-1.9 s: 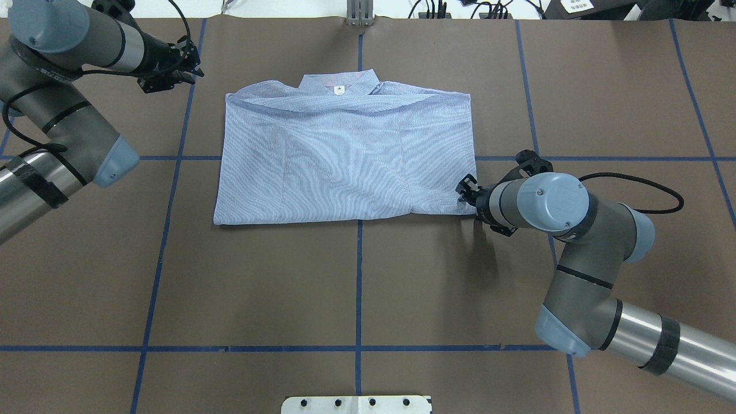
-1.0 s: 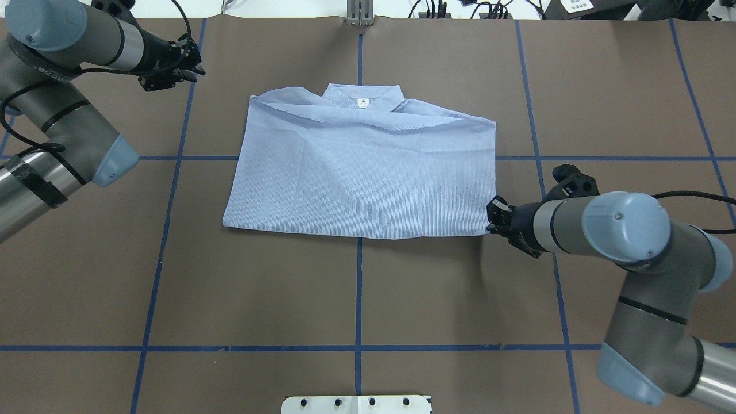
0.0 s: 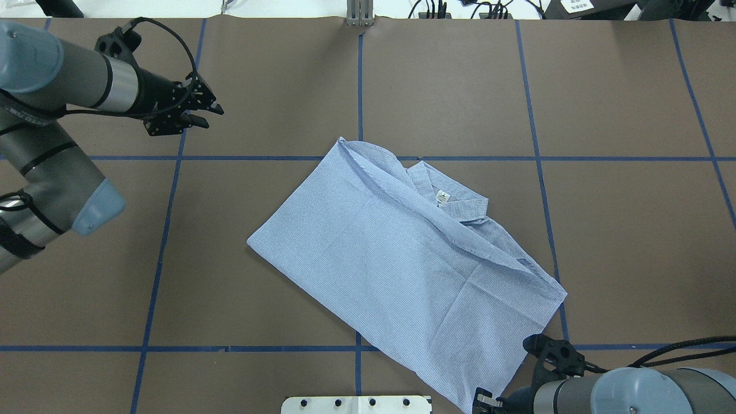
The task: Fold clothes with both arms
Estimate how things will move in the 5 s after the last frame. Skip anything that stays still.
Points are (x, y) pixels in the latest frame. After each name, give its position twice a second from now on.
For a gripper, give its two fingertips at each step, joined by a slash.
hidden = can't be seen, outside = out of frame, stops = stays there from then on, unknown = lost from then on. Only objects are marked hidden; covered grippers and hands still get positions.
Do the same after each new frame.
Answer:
light blue striped shirt: (411, 269) (411, 269) (411, 269) (411, 269) (411, 269) (411, 268) (395, 254) (362, 220) (362, 209) stops
robot's left gripper: (209, 124)/(221, 113) (226, 186)/(243, 171) (241, 232)/(258, 217) (239, 247)/(257, 232) (252, 250)/(270, 236) (260, 243)/(262, 241) (261, 180)/(262, 180) (275, 104)/(275, 104) (289, 87)/(293, 84) (245, 81)/(264, 66) (202, 79)/(221, 62)
robot's right gripper: (479, 413)/outside (475, 345)/(515, 371) (462, 260)/(498, 292) (455, 251)/(490, 283) (455, 250)/(489, 282) (455, 249)/(490, 281) (455, 249)/(490, 282) (454, 249)/(489, 282) (443, 247)/(477, 279) (415, 267)/(454, 294) (414, 295)/(460, 300)

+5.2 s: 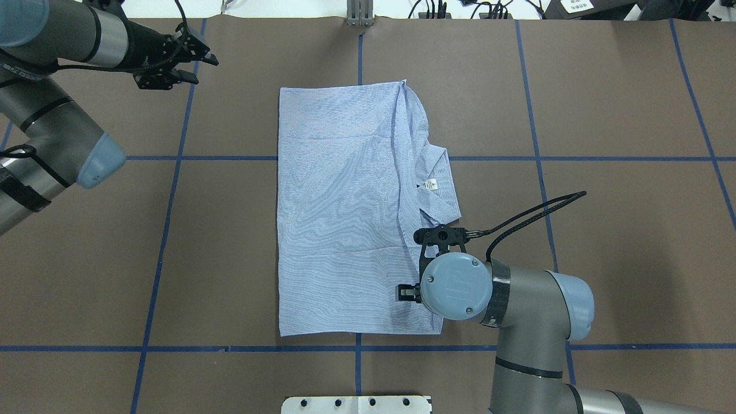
robot's left gripper: (198, 79)/(216, 62) (195, 79)/(213, 62) (194, 80)/(212, 63) (191, 80)/(210, 63) (186, 84)/(205, 67) stops
robot's right gripper: (414, 294)/(458, 295) (436, 273)/(479, 267) (460, 241)/(503, 233) (425, 207)/(469, 200) (407, 189)/(449, 184) (440, 186)/(481, 180) (440, 179)/(482, 173) (416, 196)/(460, 203) (403, 228)/(437, 258) (411, 265)/(433, 301) (411, 287)/(429, 322)

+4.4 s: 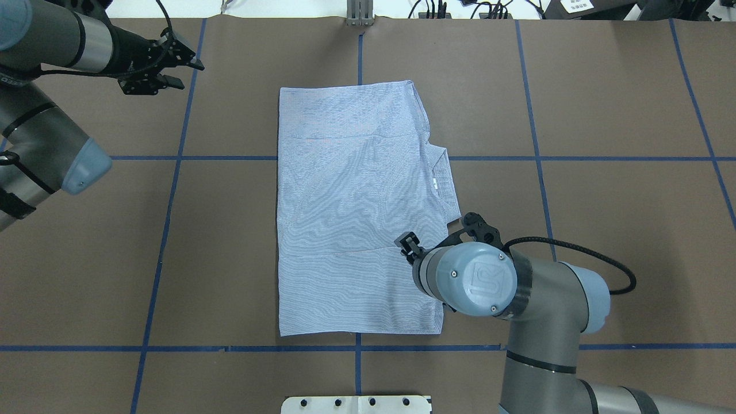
robot's left gripper: (184, 84)/(202, 67) (184, 84)/(202, 67) (184, 84)/(202, 67) (184, 83)/(202, 66) (183, 83)/(202, 66) (184, 82)/(203, 65) (197, 127)/(213, 105) (242, 249)/(257, 227) (260, 312)/(275, 292) (274, 332)/(290, 312) (280, 335)/(295, 317)
robot's right gripper: (409, 259)/(434, 295) (411, 285)/(430, 320) (410, 297)/(429, 331) (411, 304)/(429, 335) (418, 317)/(420, 321) (416, 315)/(417, 316) stops

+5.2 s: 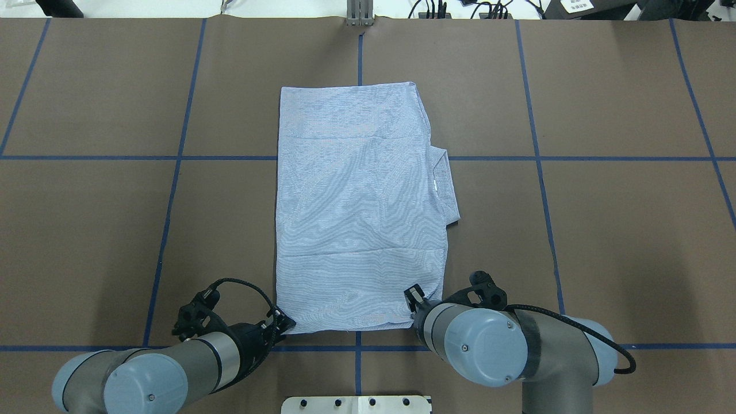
light blue striped shirt: (362, 208) (361, 208) (360, 219) (362, 242) (363, 250) (362, 226) (361, 205) (359, 191) (358, 174) (360, 159) (362, 153)
robot's left gripper: (282, 333)/(294, 319) (292, 323)/(292, 323) (290, 325)/(291, 324) (294, 350)/(294, 349) (299, 354)/(300, 353) (306, 288)/(306, 287) (304, 204)/(304, 204) (297, 155)/(298, 154) (296, 125)/(297, 124) (305, 107)/(305, 107) (303, 105)/(304, 105)
robot's right gripper: (417, 315)/(417, 316) (415, 315)/(415, 316) (413, 324)/(413, 325) (426, 347)/(427, 348) (430, 344)/(430, 345) (417, 277)/(417, 278) (420, 213)/(420, 214) (412, 171)/(413, 172) (409, 138)/(410, 138) (408, 116)/(409, 117) (409, 109)/(409, 110)

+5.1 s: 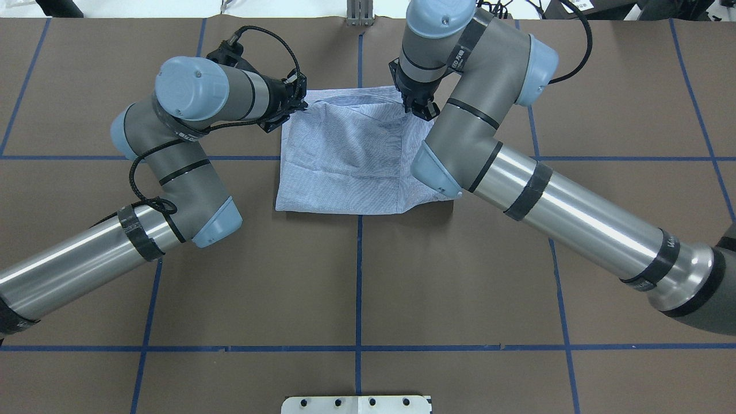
robot's left gripper: (303, 105)/(304, 105) (303, 106)/(303, 106) (298, 102)/(299, 101) (271, 85)/(283, 70) (231, 89)/(246, 75) (122, 121)/(141, 121) outside/(0, 147) outside outside outside outside
robot's right gripper: (407, 108)/(408, 108) (405, 108)/(406, 108) (405, 106)/(410, 111) (407, 70)/(432, 97) (431, 68)/(462, 94) (531, 87)/(570, 101) (653, 131)/(697, 128) (726, 183)/outside (732, 196)/outside (729, 191)/outside (725, 180)/outside

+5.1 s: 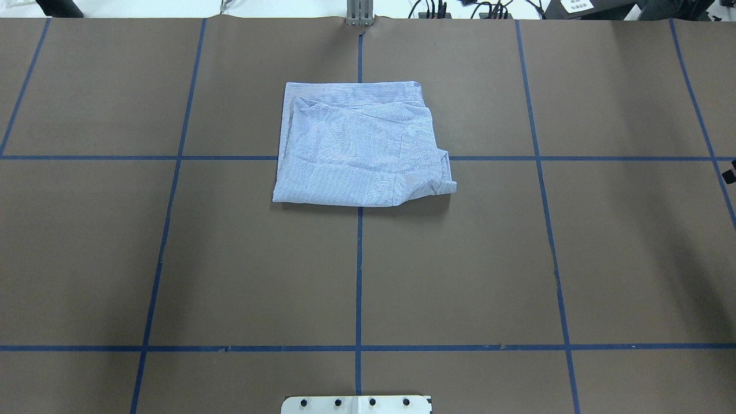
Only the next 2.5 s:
robot's right gripper: (726, 180)/outside (729, 185)/outside outside outside outside outside

